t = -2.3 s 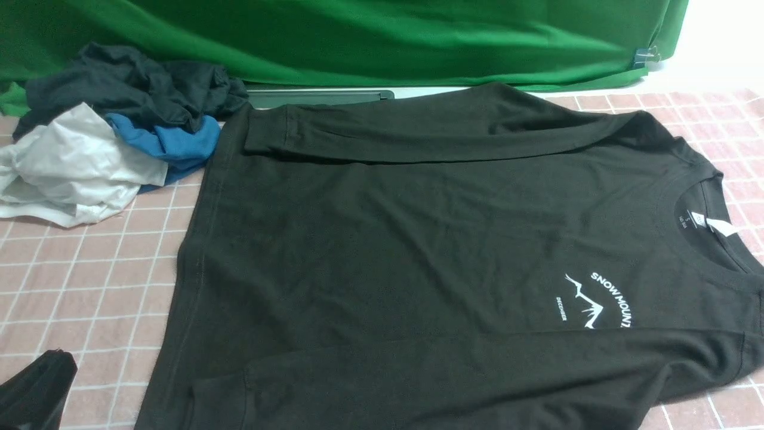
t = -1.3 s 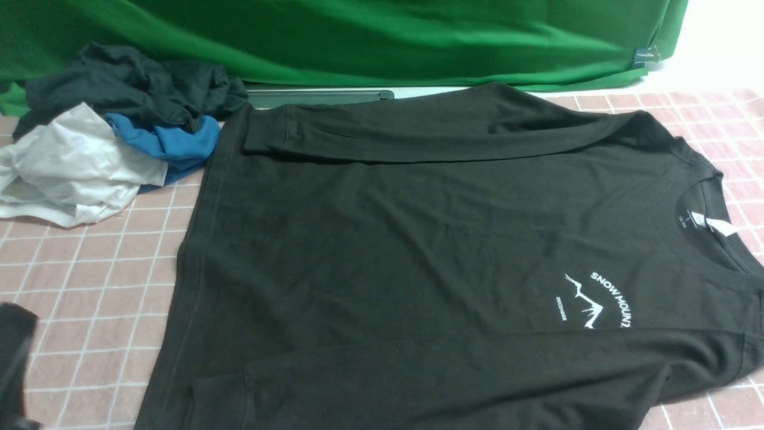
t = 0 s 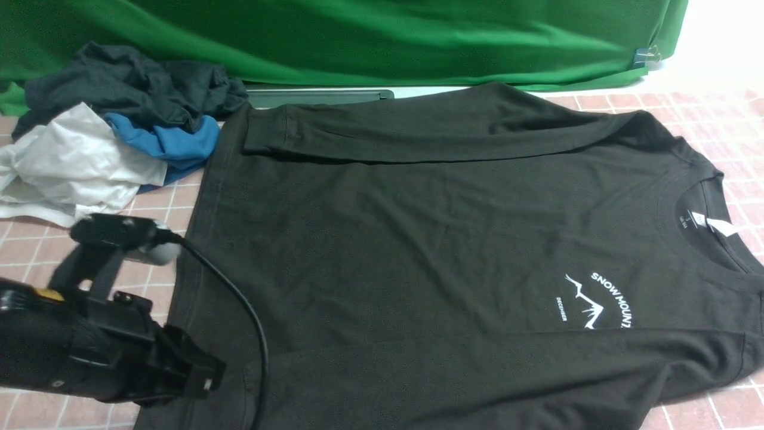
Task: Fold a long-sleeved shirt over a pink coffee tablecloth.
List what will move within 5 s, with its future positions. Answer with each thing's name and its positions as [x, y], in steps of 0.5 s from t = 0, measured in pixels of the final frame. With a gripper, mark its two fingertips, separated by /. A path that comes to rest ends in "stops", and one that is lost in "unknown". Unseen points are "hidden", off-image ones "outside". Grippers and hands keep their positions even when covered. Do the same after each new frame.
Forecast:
dark long-sleeved shirt: [444, 277] [444, 277] [444, 277] [444, 277] [444, 277] [444, 276] [443, 271] [440, 265] stops
robot's left gripper: [212, 368]/[214, 368] [196, 378]/[202, 381] [189, 368]/[218, 379] [197, 376]/[215, 386] [202, 387]/[206, 389] [204, 325]/[207, 326] [198, 213]/[201, 215] [207, 200]/[210, 201] [200, 154]/[240, 178] [251, 126]/[268, 150] [266, 132]/[280, 154]
robot's right gripper: outside outside [734, 311]/[755, 291] [733, 309]/[755, 289] [733, 310]/[755, 290] [734, 312]/[755, 292] [734, 287]/[755, 268] [734, 282]/[756, 265] outside [699, 242]/[751, 222] [698, 245]/[749, 225]

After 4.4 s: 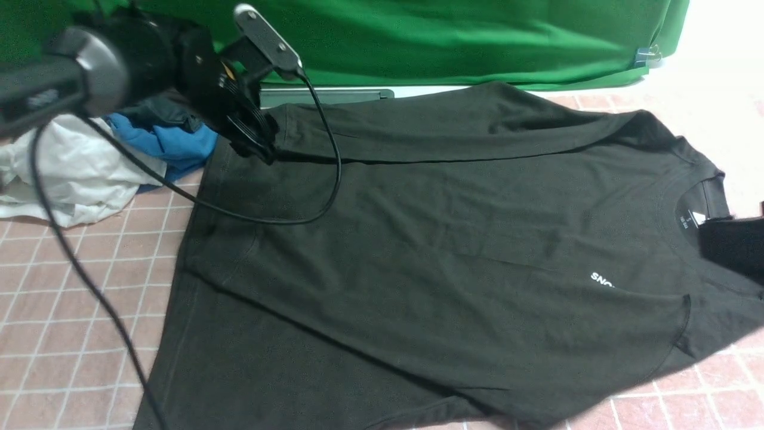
robot's left gripper: [244, 119]/[264, 143] [263, 136]/[278, 159] [273, 139]/[278, 146] [257, 141]/[258, 144] [217, 212]/[218, 215] [203, 253]/[227, 277] [160, 391]/[185, 398] [123, 429]/outside outside outside [140, 385]/[145, 386]
robot's right gripper: [710, 237]/[763, 217] [698, 245]/[749, 225] [699, 248]/[750, 228] [709, 251]/[744, 236] [718, 267]/[747, 253] [718, 270]/[747, 254] [714, 303]/[753, 282] [694, 301]/[731, 279] [694, 308]/[731, 285] [707, 326]/[744, 307] [636, 388]/[650, 343]

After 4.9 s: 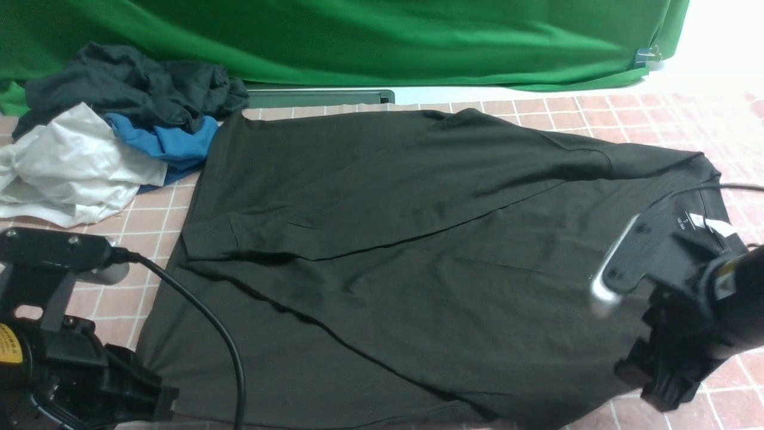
dark long-sleeved shirt: [430, 275] [430, 275] [430, 275] [439, 289] [456, 302] [461, 282] [467, 262] [462, 251] stops
robot's left gripper: [141, 386]/[146, 387] [140, 385]/[145, 386] [139, 385]/[144, 386] [133, 386]/[138, 387] [93, 384]/[99, 385] [153, 254]/[158, 254] [198, 197]/[202, 197] [212, 156]/[219, 156] [205, 137]/[234, 141] [281, 139]/[282, 140] [257, 209]/[258, 210]
robot's right gripper: [628, 365]/[651, 324] [656, 382]/[655, 333] [651, 368]/[647, 342] [680, 365]/[680, 361] [761, 428]/[763, 424] [670, 272]/[673, 269] [643, 202]/[646, 200] [610, 194]/[626, 186] [556, 213]/[563, 210] [532, 205]/[534, 204] [576, 139]/[585, 137]

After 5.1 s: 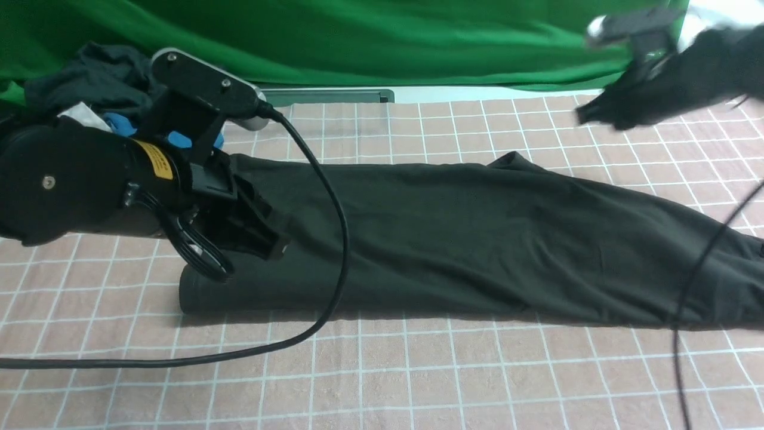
dark long-sleeved shirt: [461, 245] [461, 245] [461, 245] [461, 245] [472, 240] [472, 238] [472, 238] [472, 238] [507, 234] [486, 226] [432, 230]
robot's left gripper: [255, 211]/[256, 212] [264, 181]/[265, 182] [258, 170]/[260, 171] [259, 176]/[260, 177] [259, 176]/[260, 177] [259, 177]/[261, 178] [263, 177]/[264, 178] [263, 178]/[264, 179] [238, 162]/[240, 163] [171, 126]/[173, 127] [167, 127]/[169, 128]
robot's right gripper: [597, 121]/[607, 118] [737, 222]/outside [719, 236]/[757, 235] [730, 234]/[735, 234] [745, 186]/[750, 186] [754, 175]/outside [741, 230]/outside [746, 228]/[754, 229] outside [644, 74]/[651, 75] [380, 118]/[385, 117]

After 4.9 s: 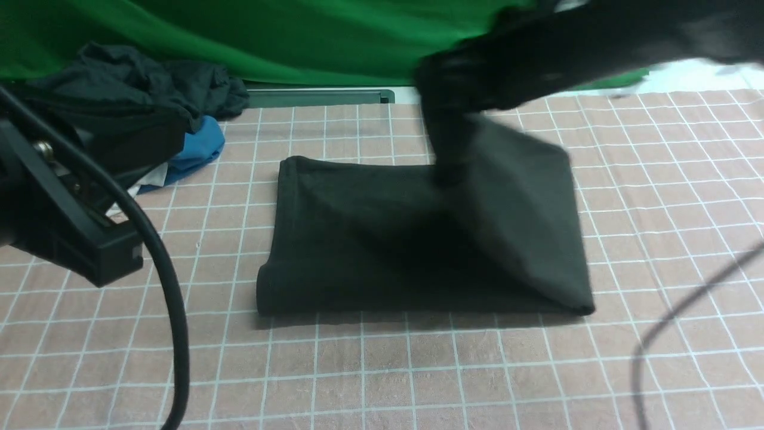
dark long-sleeved shirt: [436, 229] [415, 234] [405, 236] stops
robot's left gripper: [168, 127]/[170, 128] [167, 127]/[169, 128] [168, 127]/[170, 128] [199, 145]/[201, 146] [302, 247]/[304, 248] [279, 243]/[281, 244] [95, 177]/[98, 178] [69, 236]/[72, 237] stops
robot's right gripper: [425, 101]/[431, 101] [300, 158]/[306, 157] [253, 170]/[284, 169] [439, 141]/[444, 140] [534, 268]/[537, 267] [511, 205]/[533, 201] [564, 153]/[573, 150] [733, 155]/[743, 152] outside outside outside

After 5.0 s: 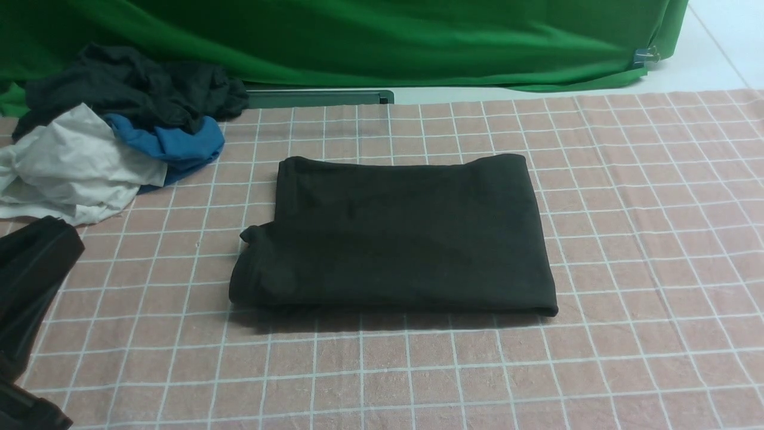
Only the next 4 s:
robot's left gripper: [64, 233]/[67, 234] [64, 233]/[67, 234] [64, 233]/[67, 234] [64, 233]/[67, 234] [64, 233]/[67, 234] outside/[2, 283] [49, 364]/[51, 364] stops

